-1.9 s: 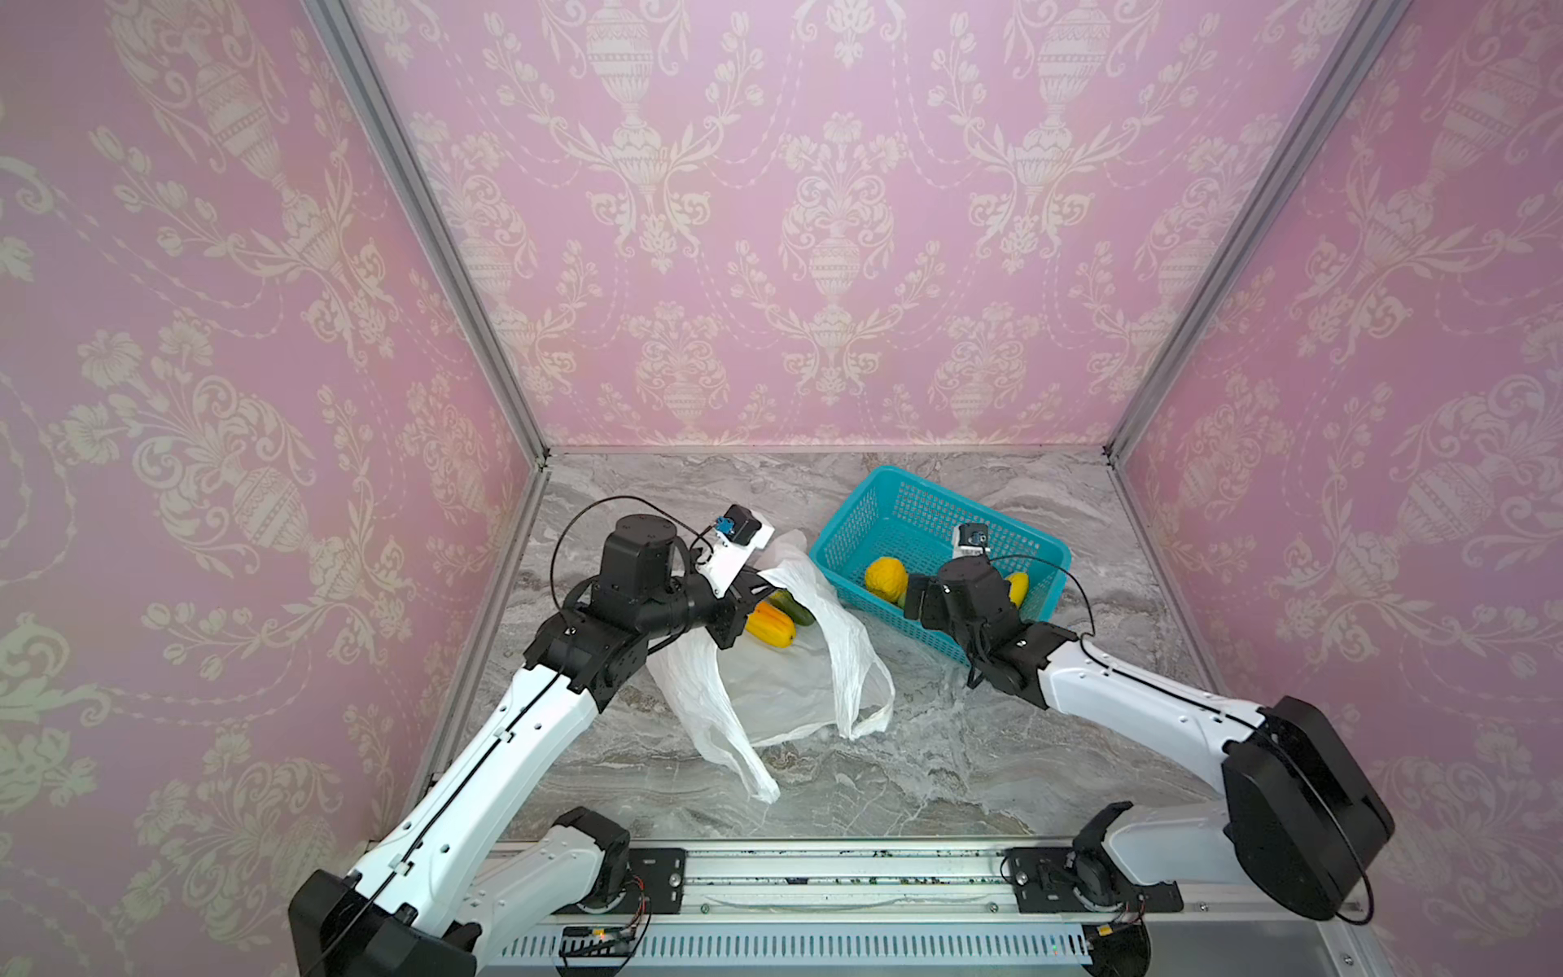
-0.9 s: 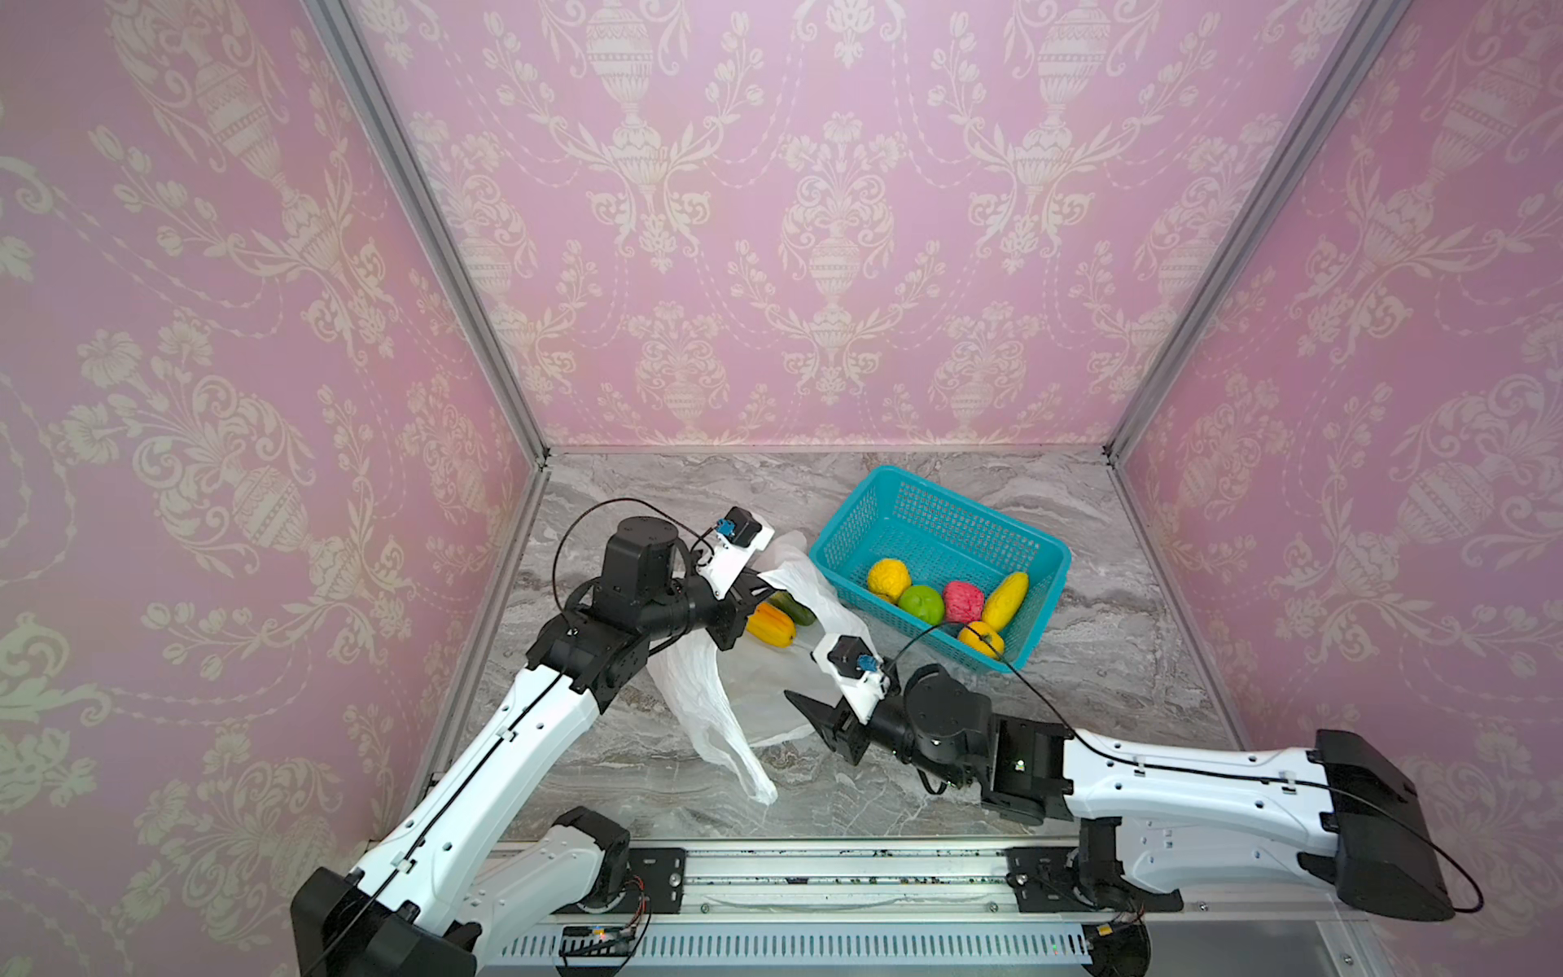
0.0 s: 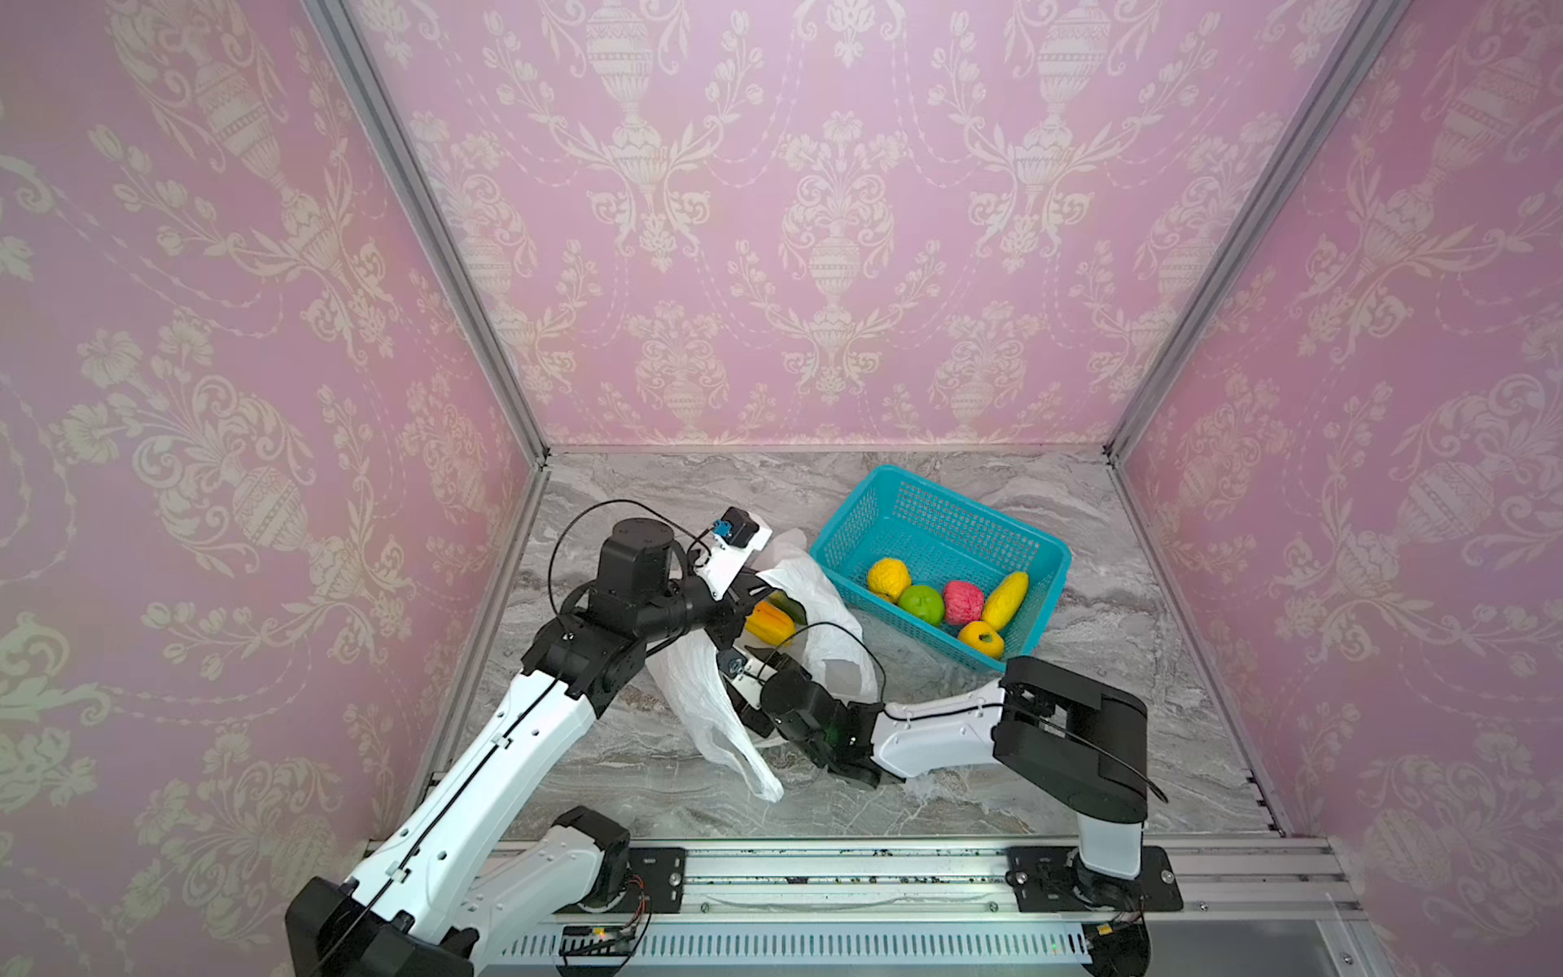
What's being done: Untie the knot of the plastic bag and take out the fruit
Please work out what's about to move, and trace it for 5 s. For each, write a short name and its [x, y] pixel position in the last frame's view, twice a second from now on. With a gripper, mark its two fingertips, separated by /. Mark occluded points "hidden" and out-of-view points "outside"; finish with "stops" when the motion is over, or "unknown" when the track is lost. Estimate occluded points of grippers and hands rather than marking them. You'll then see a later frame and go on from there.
orange-yellow ridged fruit: [767, 623] [767, 618] [766, 614] [762, 610] [764, 611] [781, 622] [822, 637] [915, 630] [992, 596] [978, 584] [970, 587]
robot's right gripper: [727, 675]/[747, 649] [732, 643]/[765, 613] [742, 628]/[781, 598] [740, 625]/[775, 600] [754, 621]/[774, 607] [761, 643]/[781, 626] [808, 657]/[828, 636] [906, 644]/[927, 626] [978, 595]/[1002, 597] [961, 584]/[984, 592] [938, 563]/[965, 573]

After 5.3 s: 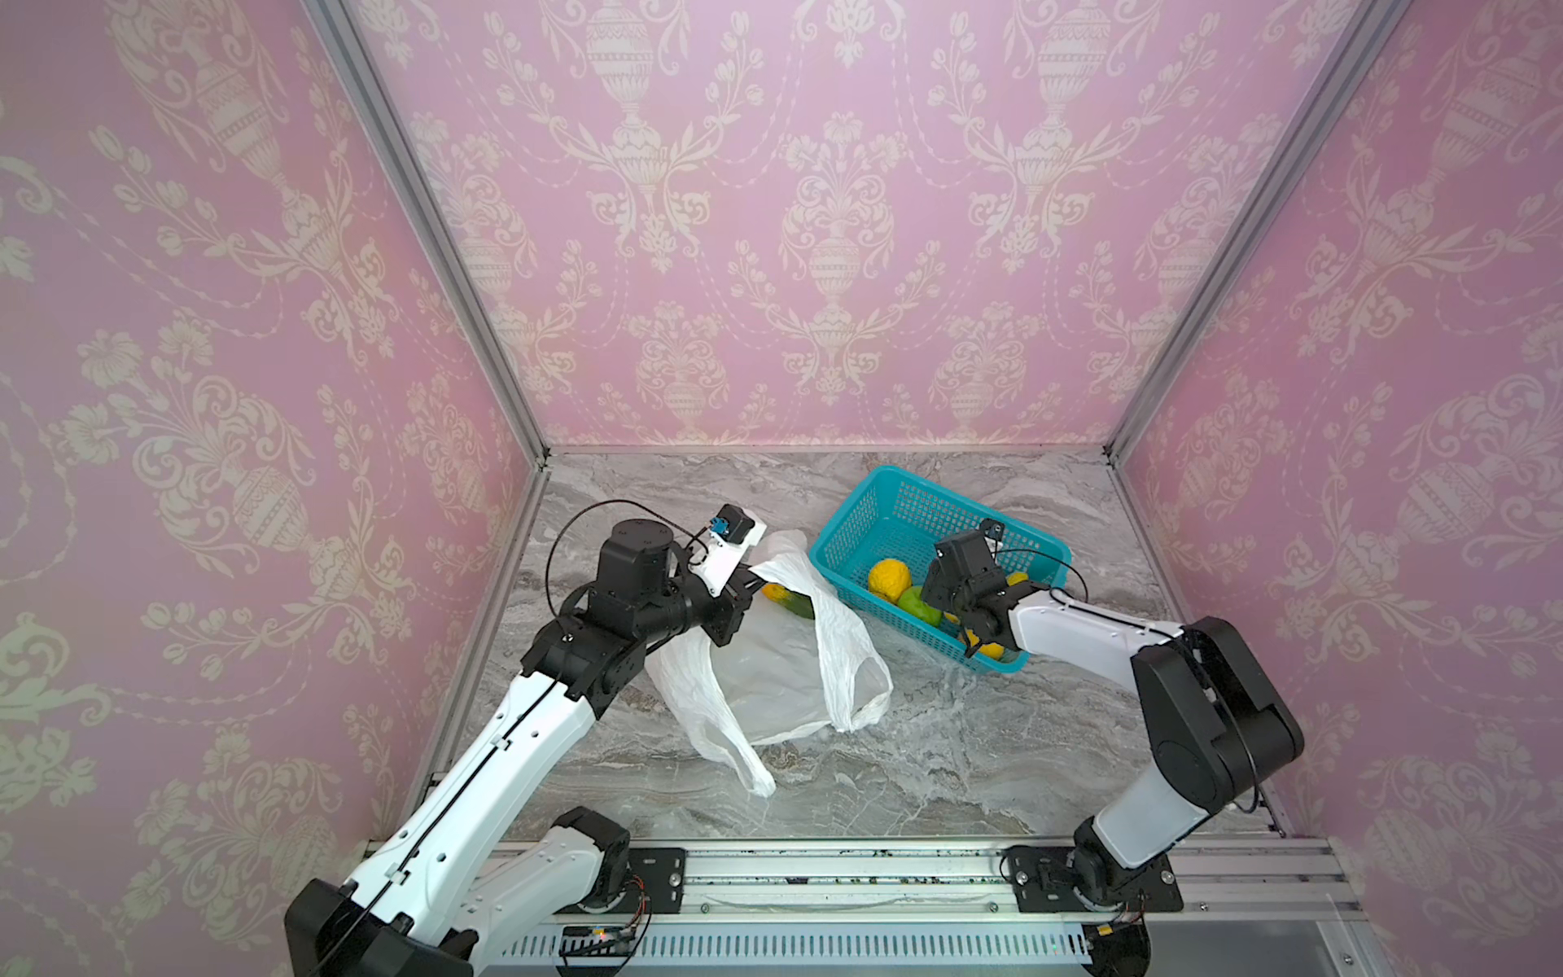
robot's right gripper: [935, 578]/[979, 594] [948, 580]/[992, 597] [925, 607]/[960, 597] [796, 695]/[820, 663] [759, 677]/[780, 651] [765, 699]/[785, 671] [732, 681]/[753, 655] [743, 632]/[769, 609] [762, 607]/[799, 581] [782, 606]/[821, 582] [790, 610]/[802, 601]

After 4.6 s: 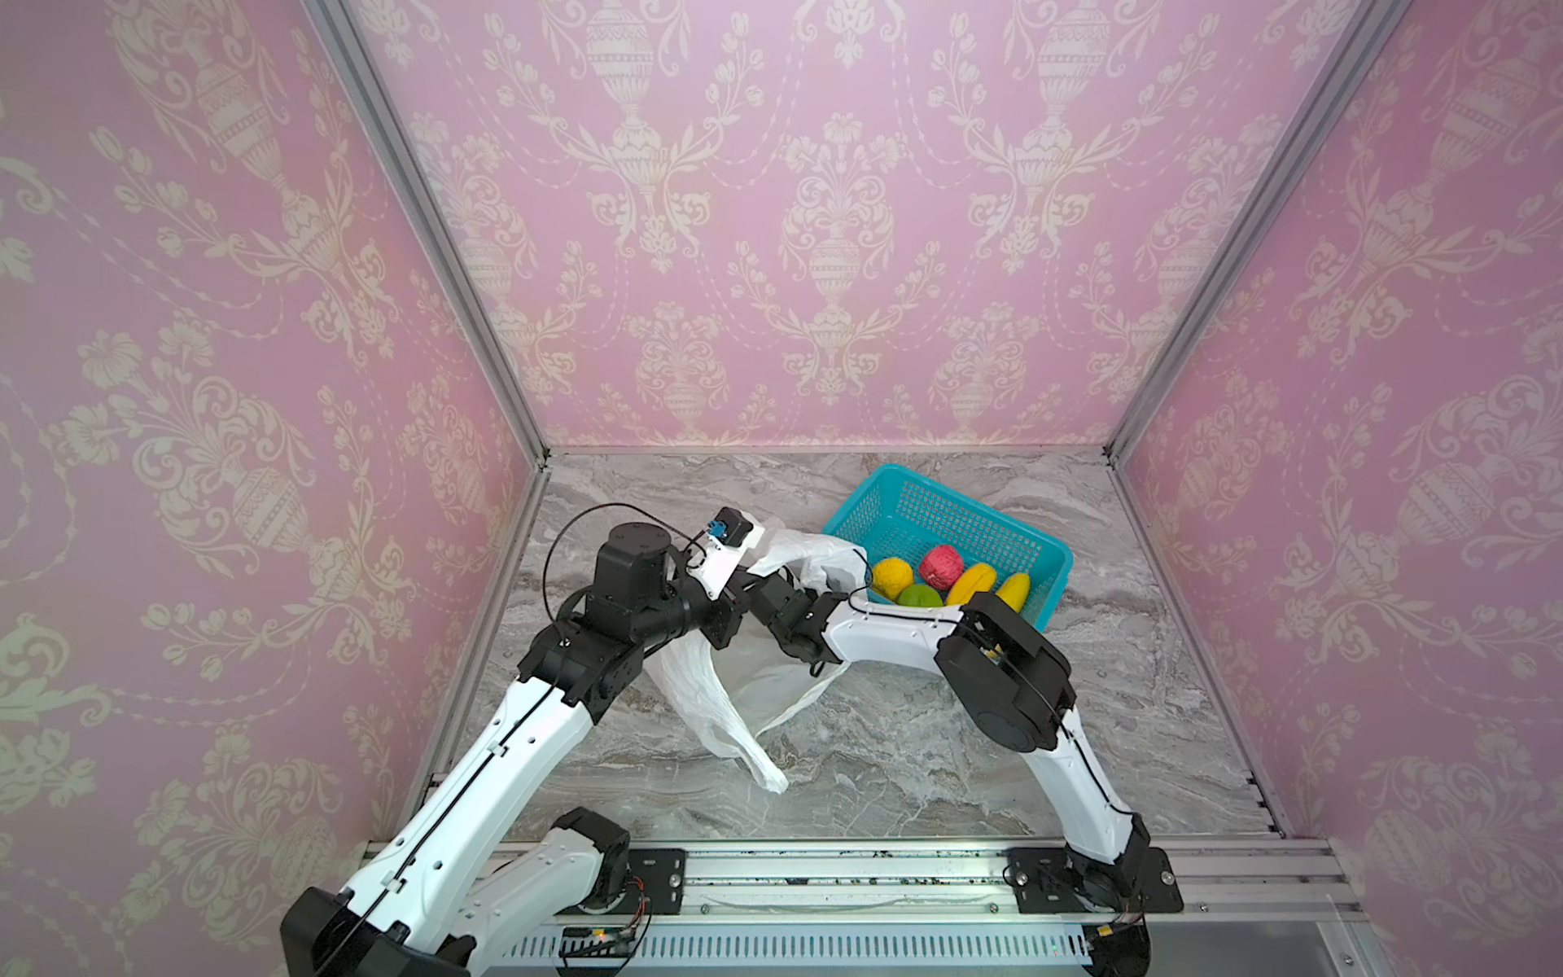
green and orange papaya: hidden hidden [774, 608] [820, 609] [906, 591] [966, 545] [942, 550] [932, 562] stops
red round fruit: [940, 567] [940, 567] [940, 567] [940, 567] [940, 567] [936, 562] [914, 544] [890, 538] stops
robot's right gripper: [783, 604]/[816, 583] [783, 620]/[795, 610] [790, 636]/[802, 626] [820, 658]/[831, 645] [901, 627]/[913, 618] [964, 578]/[976, 582] [925, 576]/[936, 581] [918, 576]/[951, 591] [912, 592]/[949, 586] [839, 673]/[862, 646] [756, 716]/[773, 687]

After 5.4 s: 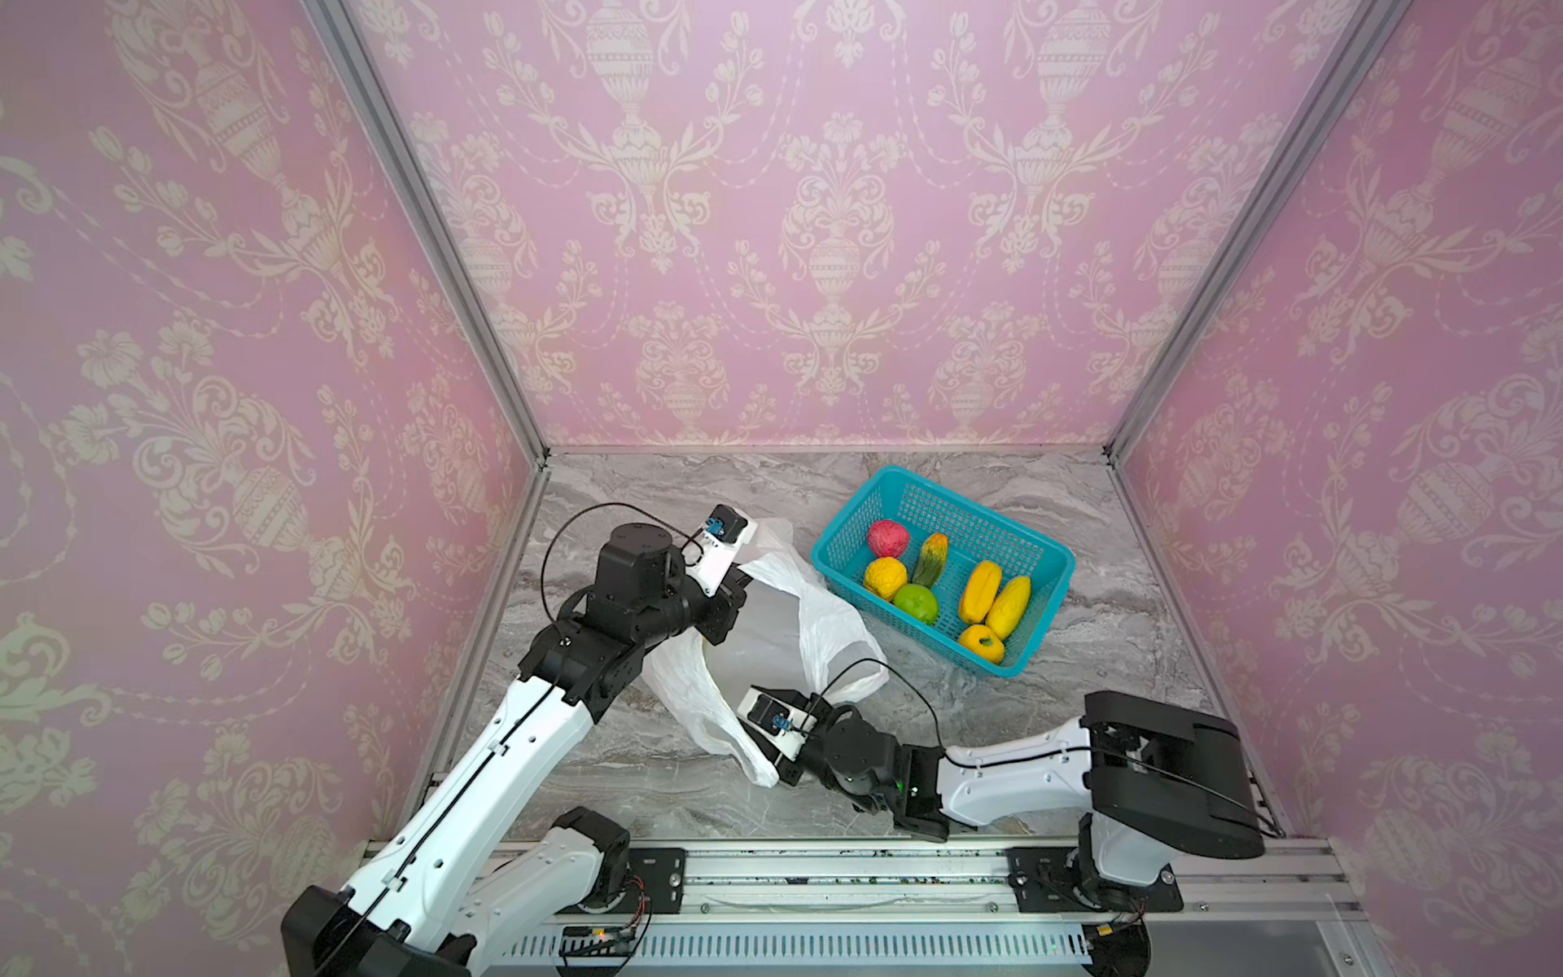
white plastic bag: [752, 642] [742, 642] [725, 640] [725, 638] [727, 638] [725, 639] [722, 633] [720, 625] [735, 633] [747, 637] [766, 627]
smooth yellow mango: [703, 625] hidden hidden hidden hidden hidden hidden hidden [708, 642] [733, 640] [769, 642]
robot's right gripper: [735, 717]/[752, 690] [692, 711]/[712, 683] [646, 698]/[682, 657] [672, 650]/[723, 620] [662, 624]/[716, 599] [643, 610]/[695, 595] [628, 605]/[679, 601] [635, 614]/[661, 613] [699, 623]/[721, 623] [726, 623]/[743, 622] [759, 622]/[771, 616]

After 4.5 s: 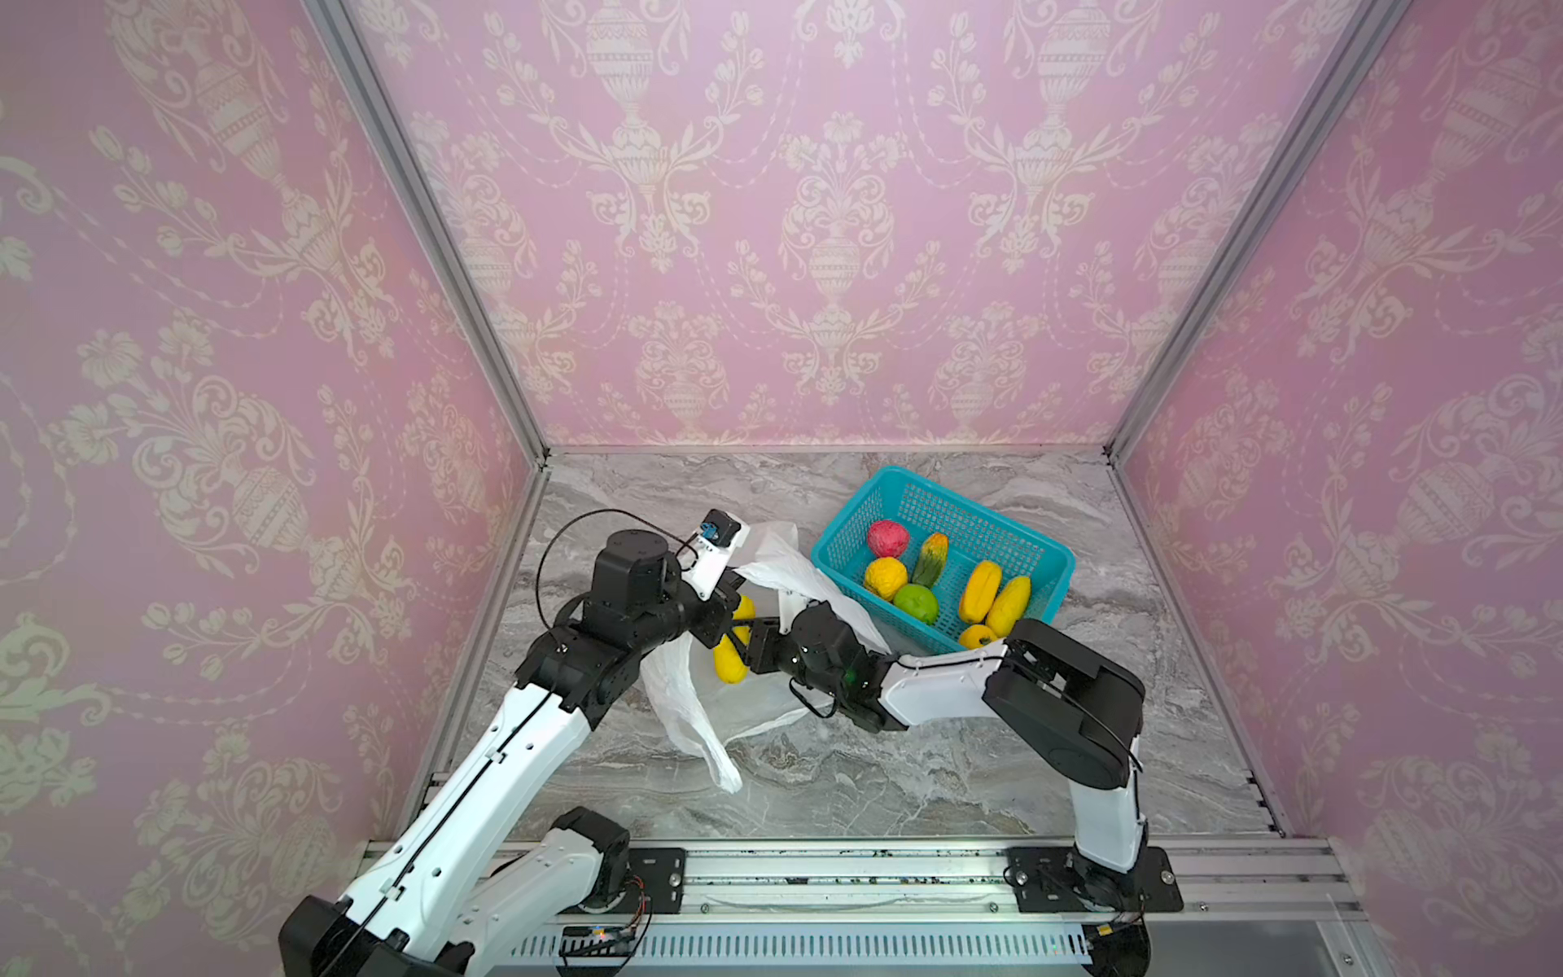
white plastic bag: [747, 637] [766, 627] [769, 619] [753, 611] [737, 613] [731, 613] [720, 611] [718, 611] [716, 607] [698, 571] [684, 525]
smooth yellow mango: [733, 640] [769, 642] [773, 644] [729, 665] [778, 662] [923, 601] [932, 592] stops
robot's left gripper: [744, 575]/[745, 576] [745, 575]/[746, 576] [745, 573]/[746, 574] [732, 565]/[733, 566] [712, 559]/[714, 559] [699, 558]/[701, 559] [699, 558]/[701, 558] [700, 558]/[701, 559] [696, 554]/[697, 554] [670, 468]/[671, 469] [670, 423]/[671, 424]
robot's right gripper: [726, 623]/[743, 622] [759, 622]/[771, 616] [774, 632]/[785, 624] [699, 663]/[711, 653] [751, 657]/[763, 644] [946, 582]/[965, 580] [935, 574]/[951, 577] [936, 563]/[952, 569] [939, 577]/[985, 599] [957, 573]/[1008, 598] [962, 574]/[1012, 597]

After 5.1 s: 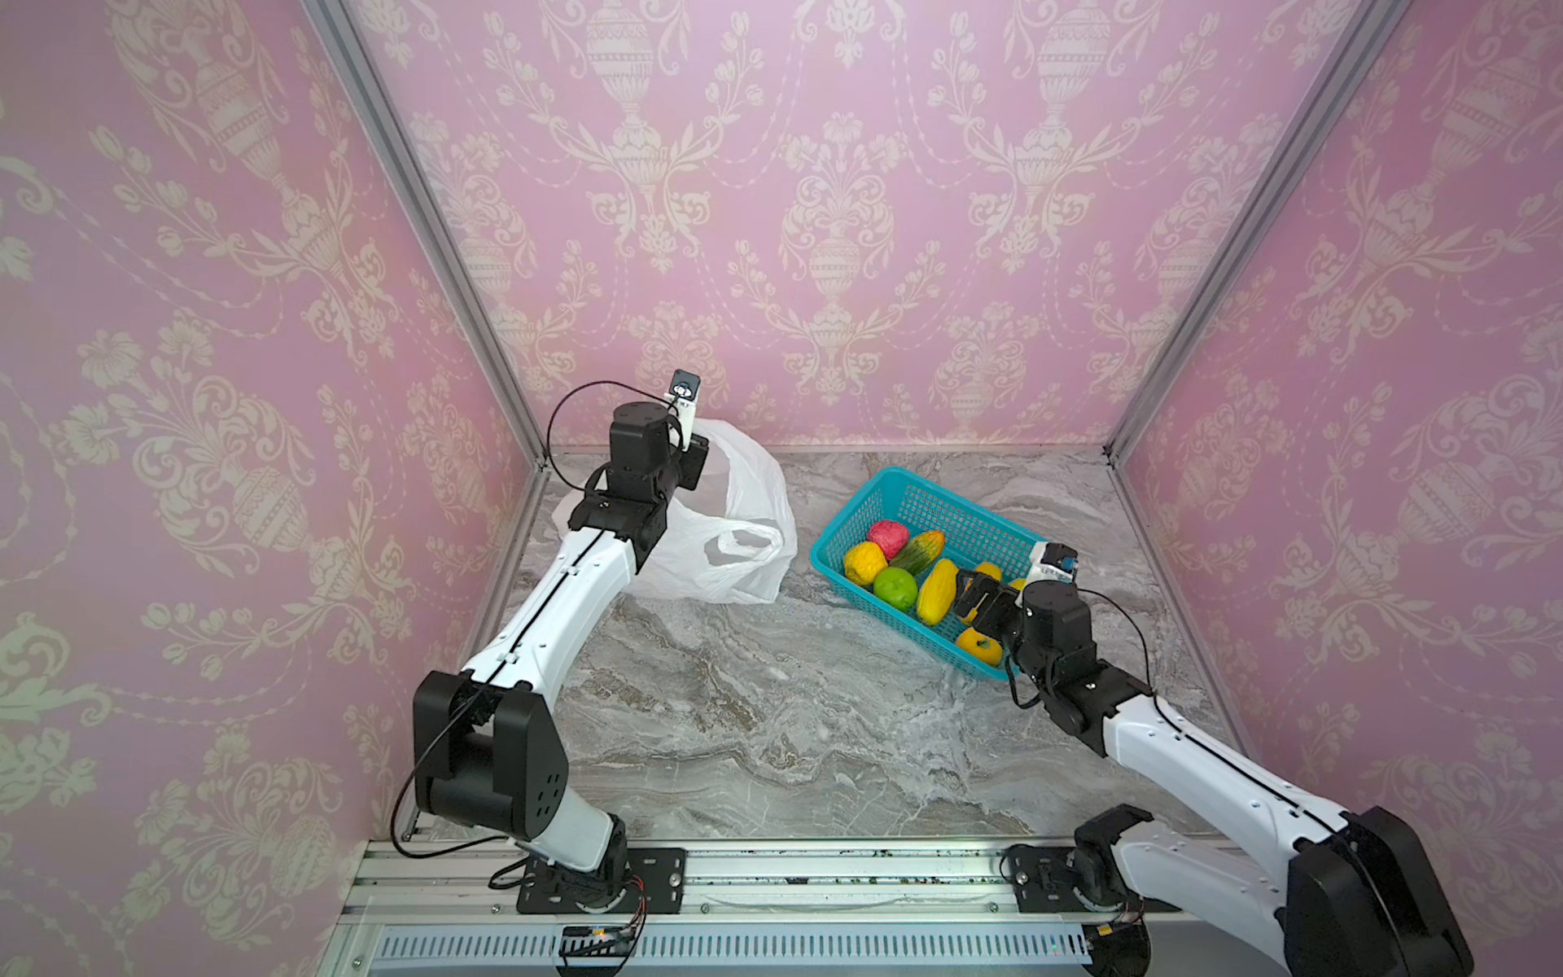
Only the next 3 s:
white plastic bag: [681, 515] [706, 515] [715, 530] [713, 532] [712, 531] [704, 526] [699, 520]
teal plastic basket: [943, 572] [943, 572] [943, 572] [943, 572] [938, 568] [915, 553] [901, 547]
orange-yellow ridged fruit: [979, 594] [979, 594] [979, 594] [979, 594] [974, 590] [952, 575] [940, 569]
green and orange papaya: [918, 554] [918, 554] [918, 554] [918, 554] [914, 552] [893, 539] [879, 535]
smooth yellow mango: [938, 591] [938, 591] [938, 591] [938, 591] [934, 589] [918, 578] [906, 574]
red round fruit: [887, 537] [887, 537] [887, 537] [887, 537] [883, 535] [864, 525] [850, 523]
round yellow-orange citrus: [864, 562] [864, 562] [864, 562] [864, 562] [860, 559] [840, 549] [828, 547]
green round fruit: [896, 589] [896, 589] [896, 589] [896, 589] [891, 586] [869, 573] [857, 569]
long yellow fruit: [1006, 608] [1006, 608] [1006, 608] [1006, 608] [1001, 605] [979, 589] [967, 581]
small yellow apple: [979, 645] [979, 645] [979, 645] [979, 645] [974, 641] [952, 626] [940, 618]
robot's left gripper: [676, 424]/[677, 425] [671, 439]/[731, 452] [579, 485]/[656, 480] [560, 665]/[626, 647] [566, 626]/[630, 612] [584, 600]/[644, 592] [598, 590]/[658, 586]
robot's right gripper: [961, 573]/[1011, 596] [966, 571]/[1018, 596] [1001, 561]/[1052, 584] [1097, 563]/[1162, 601] [1065, 613]/[1128, 642] [1032, 575]/[1093, 591] [1010, 584]/[1070, 592]

